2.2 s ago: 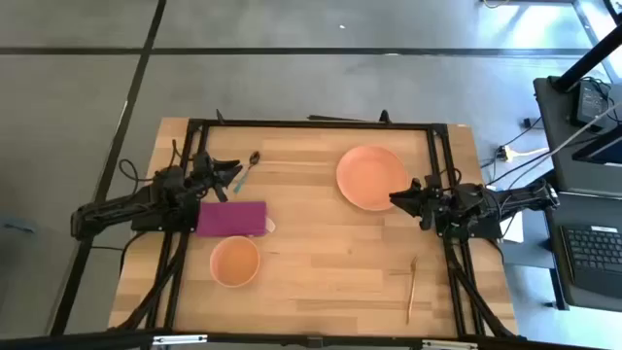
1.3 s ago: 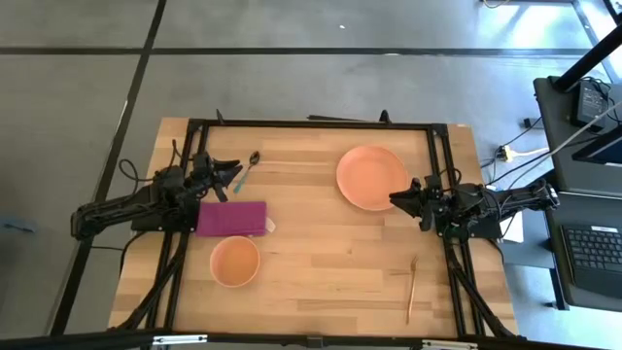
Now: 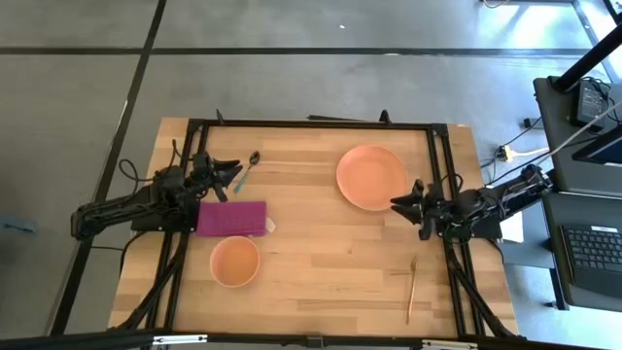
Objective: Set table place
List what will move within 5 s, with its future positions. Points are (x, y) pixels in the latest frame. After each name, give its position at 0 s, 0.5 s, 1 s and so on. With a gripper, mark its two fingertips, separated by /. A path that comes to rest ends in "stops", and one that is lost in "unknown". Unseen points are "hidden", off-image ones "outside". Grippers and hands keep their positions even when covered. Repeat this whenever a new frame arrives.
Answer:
robot's left gripper: (240, 162)/(242, 167) (240, 162)/(242, 167) (239, 160)/(241, 164) (237, 155)/(239, 159) (231, 153)/(235, 158) (220, 144)/(225, 149) (220, 144)/(225, 148) (218, 141)/(223, 146) (218, 140)/(223, 144) (223, 142)/(227, 148) (230, 139)/(233, 146)
robot's right gripper: (391, 208)/(391, 202) (390, 208)/(389, 204) (395, 195)/(394, 191) (392, 196)/(391, 193) (389, 199)/(388, 195) (391, 188)/(391, 185) (401, 170)/(403, 166) (395, 180)/(397, 175) (390, 185)/(393, 176) (395, 183)/(396, 172) (371, 188)/(377, 178)

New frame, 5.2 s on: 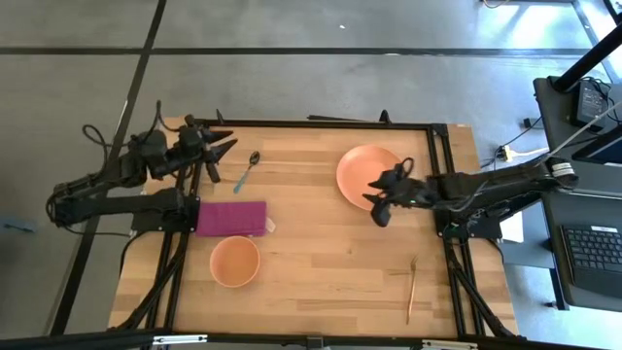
salmon pink plate: (372, 178) (372, 178) (372, 178) (352, 179) (331, 180) (314, 197) (316, 210) (318, 215) stops
robot's left gripper: (235, 132)/(238, 139) (238, 130)/(242, 137) (239, 132)/(242, 139) (238, 132)/(242, 139) (228, 118)/(233, 125) (227, 117)/(233, 123) (233, 119)/(238, 125) (251, 128)/(255, 134) (250, 125)/(255, 131) (257, 137)/(260, 143) (253, 191)/(252, 199)
robot's right gripper: (362, 196)/(367, 186) (354, 204)/(360, 196) (353, 212)/(358, 203) (358, 196)/(358, 195) (325, 195)/(325, 195) (316, 232)/(316, 232) (317, 247)/(317, 247) (317, 252)/(317, 250) (316, 258)/(316, 252) (307, 261)/(308, 251) (303, 265)/(303, 255)

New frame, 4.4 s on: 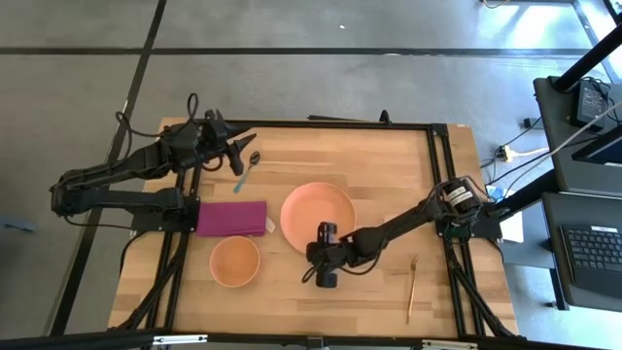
orange bowl: (234, 261) (234, 261) (234, 261) (234, 261) (234, 261) (234, 261) (234, 261) (242, 260) (254, 259) (267, 259) (283, 239)
robot's left gripper: (253, 129)/(256, 135) (256, 190)/(255, 197) (253, 207)/(251, 214) (259, 219)/(258, 226) (250, 243)/(248, 249) (249, 235)/(247, 242) (250, 237)/(248, 244) (251, 235)/(249, 242) (255, 235)/(255, 242) (264, 239)/(264, 239) (273, 228)/(273, 228)
robot's right gripper: (310, 261)/(311, 250) (302, 265)/(303, 254) (304, 257)/(305, 246) (319, 221)/(320, 212) (320, 222)/(322, 212) (320, 225)/(322, 216) (320, 233)/(322, 223) (320, 233)/(322, 223) (328, 232)/(330, 223) (335, 250)/(336, 239) (364, 241)/(368, 230)

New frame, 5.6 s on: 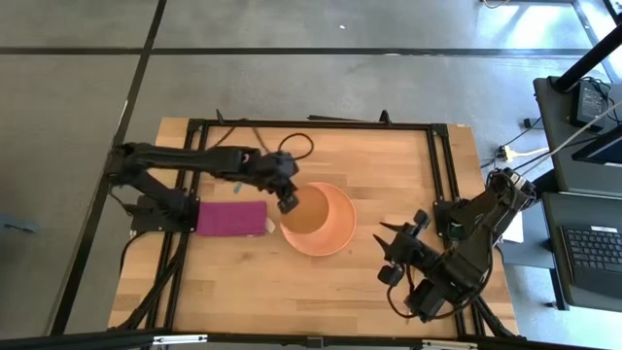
orange bowl: (304, 209) (310, 210) (316, 212) stops
robot's left gripper: (296, 189)/(296, 189) (311, 193)/(311, 193) (310, 195)/(310, 195) (310, 194)/(310, 195) (310, 191)/(313, 196) (317, 186)/(320, 192) (319, 177)/(322, 184) (319, 175)/(321, 183) (312, 173)/(314, 181) stops
robot's right gripper: (374, 235)/(381, 224) (383, 224)/(390, 215) (384, 226)/(391, 217) (384, 227)/(390, 218) (384, 227)/(391, 218) (384, 227)/(391, 218) (383, 241)/(389, 232) (404, 263)/(413, 258) (411, 285)/(420, 282) (406, 286)/(414, 284) (406, 285)/(413, 283)

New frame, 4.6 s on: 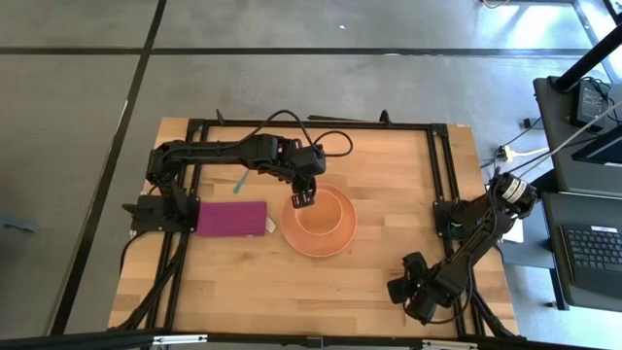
light orange fork: (412, 289) hidden hidden (414, 254) (392, 224) (377, 218) stops
robot's left gripper: (308, 174)/(310, 182) (308, 174)/(310, 183) (308, 174)/(310, 182) (307, 171)/(309, 179) (304, 172)/(306, 180) (300, 172)/(302, 181) (298, 173)/(300, 181) (295, 173)/(297, 181) (290, 174)/(292, 182) (292, 178)/(295, 186) (298, 180)/(300, 189)
robot's right gripper: (406, 286)/(414, 284) (408, 284)/(412, 283) (417, 272)/(418, 271) (412, 250)/(413, 250) (393, 224)/(394, 224) (377, 217)/(379, 216) (372, 208)/(375, 206) (373, 195)/(373, 195) (378, 193)/(378, 193) (378, 201)/(378, 201) (369, 200)/(369, 200)

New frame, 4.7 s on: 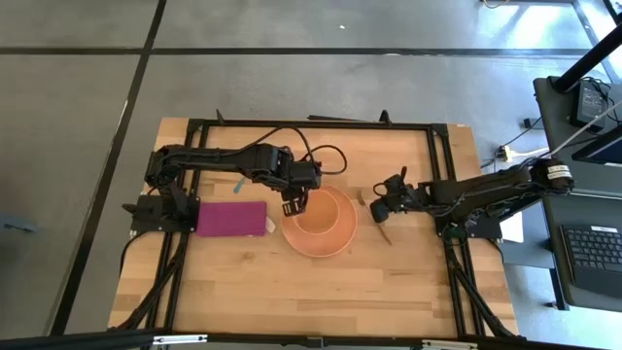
light orange fork: (375, 218) (375, 218) (374, 219) (374, 221) (373, 224) (372, 228) (362, 231) (356, 232) stops
robot's left gripper: (295, 180)/(297, 189) (298, 180)/(300, 188) (298, 180)/(300, 188) (298, 180)/(300, 188) (298, 180)/(300, 188) (298, 181)/(300, 189) (298, 180)/(300, 189) (296, 183)/(298, 191) (263, 206)/(267, 214) (227, 203)/(234, 208) (226, 192)/(232, 195)
robot's right gripper: (375, 202)/(375, 202) (367, 202)/(367, 202) (362, 206)/(362, 206) (369, 218)/(369, 218) (370, 221)/(370, 221) (384, 237)/(384, 237) (374, 243)/(374, 243) (364, 237)/(364, 237) (355, 230)/(355, 229) (361, 237)/(362, 237) (359, 229)/(359, 229)

